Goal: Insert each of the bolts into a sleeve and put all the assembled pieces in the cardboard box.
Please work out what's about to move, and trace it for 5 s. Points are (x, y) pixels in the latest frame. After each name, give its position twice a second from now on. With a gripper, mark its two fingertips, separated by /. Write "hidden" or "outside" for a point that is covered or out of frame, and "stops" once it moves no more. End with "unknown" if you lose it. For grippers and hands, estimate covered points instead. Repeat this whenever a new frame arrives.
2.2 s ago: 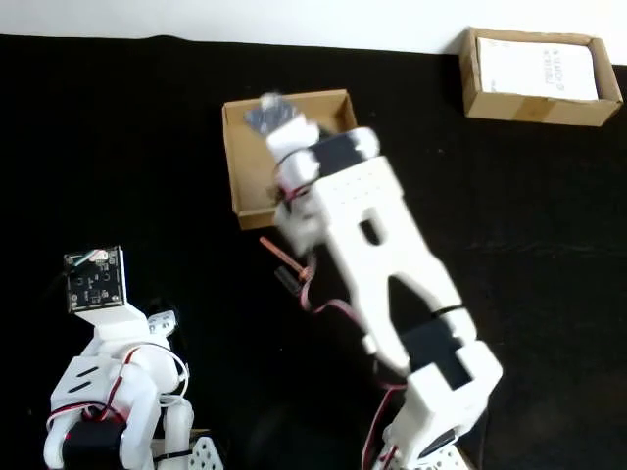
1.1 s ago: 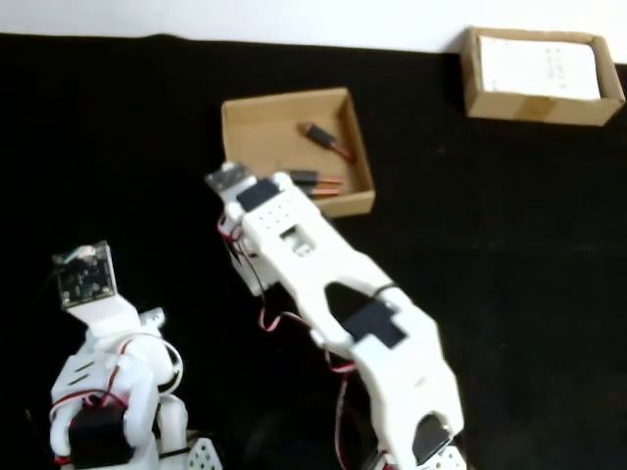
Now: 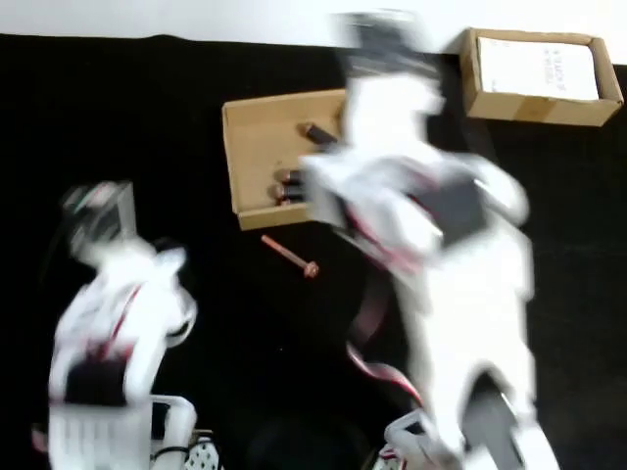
black sleeve: hidden (522, 240) (598, 327) (613, 330) (620, 313) (621, 307) (611, 300) (562, 280) (513, 259) (423, 243) (359, 214)
copper bolt: (291, 257) hidden hidden hidden (291, 257) (292, 258) (293, 260) hidden hidden hidden (200, 57)
left gripper: (157, 245)/(168, 245) (261, 239)/(272, 247) (272, 268)/(282, 257) (273, 268)/(286, 250) (279, 261)/(295, 240) (287, 264)/(299, 250) (295, 259)/(304, 252) (313, 213)/(322, 212) (331, 167)/(339, 171) (293, 131)/(303, 135) (210, 70)/(226, 70)
right gripper: (338, 119)/(351, 114) (512, 242)/(531, 237) (587, 320)/(607, 333) (603, 321)/(622, 339) (610, 303)/(625, 323) (611, 297)/(625, 317) (601, 290)/(617, 309) (552, 273)/(570, 284) (502, 255)/(523, 260) (412, 243)/(435, 242) (348, 216)/(370, 211)

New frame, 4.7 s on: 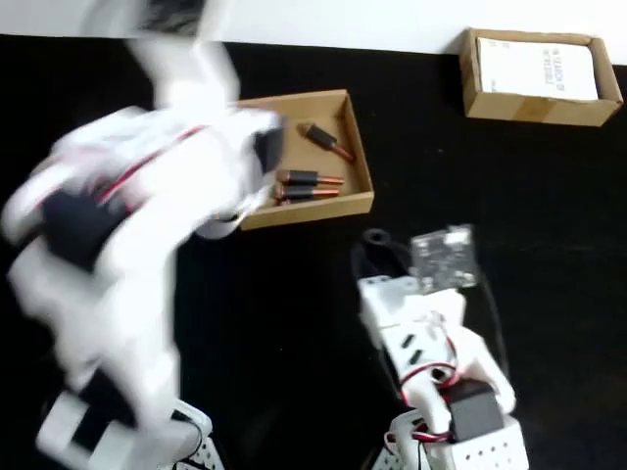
black sleeve: (376, 238) (348, 204) (327, 197) (327, 197) hidden hidden hidden hidden hidden hidden hidden
copper bolt: hidden (224, 64) (325, 98) (353, 117) (355, 135) (355, 135) (356, 139) (356, 147) (356, 167) (349, 182) (336, 160)
left gripper: (263, 119)/(274, 121) (217, 61)/(233, 61) (319, 97)/(335, 97) (347, 116)/(363, 116) (349, 134)/(365, 135) (348, 134)/(365, 137) (349, 138)/(366, 141) (349, 146)/(366, 149) (349, 168)/(365, 171) (305, 198)/(321, 202) (201, 209)/(213, 211)
right gripper: (365, 240)/(388, 237) (337, 206)/(358, 201) (316, 200)/(338, 194) (316, 200)/(338, 194) (318, 200)/(339, 194) (324, 199)/(345, 193) (330, 199)/(352, 193) (331, 198)/(352, 192) (337, 199)/(359, 193) (341, 191)/(360, 183) (328, 165)/(341, 154)

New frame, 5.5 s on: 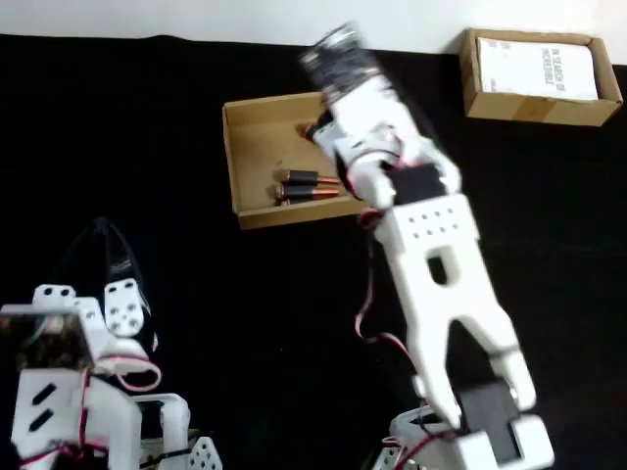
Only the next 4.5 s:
black sleeve: (318, 134) (297, 183) (295, 190) (302, 143) (297, 152) (293, 162) stops
copper bolt: (322, 137) (305, 184) (303, 191) (309, 145) (304, 154) (301, 164) stops
left gripper: (97, 221)/(106, 220) (127, 264)/(138, 263) (143, 279)/(152, 278) (145, 280)/(153, 279) (152, 285)/(162, 285) (169, 297)/(179, 297) (168, 305)/(178, 305) (154, 315)/(164, 315) stops
right gripper: (315, 140)/(322, 125) (296, 190)/(299, 176) (295, 198)/(299, 180) (305, 152)/(312, 135) (358, 177)/(376, 169) (428, 247)/(443, 245) (437, 305)/(448, 305) (411, 323)/(422, 322) (407, 323)/(417, 322) (403, 323)/(413, 321)

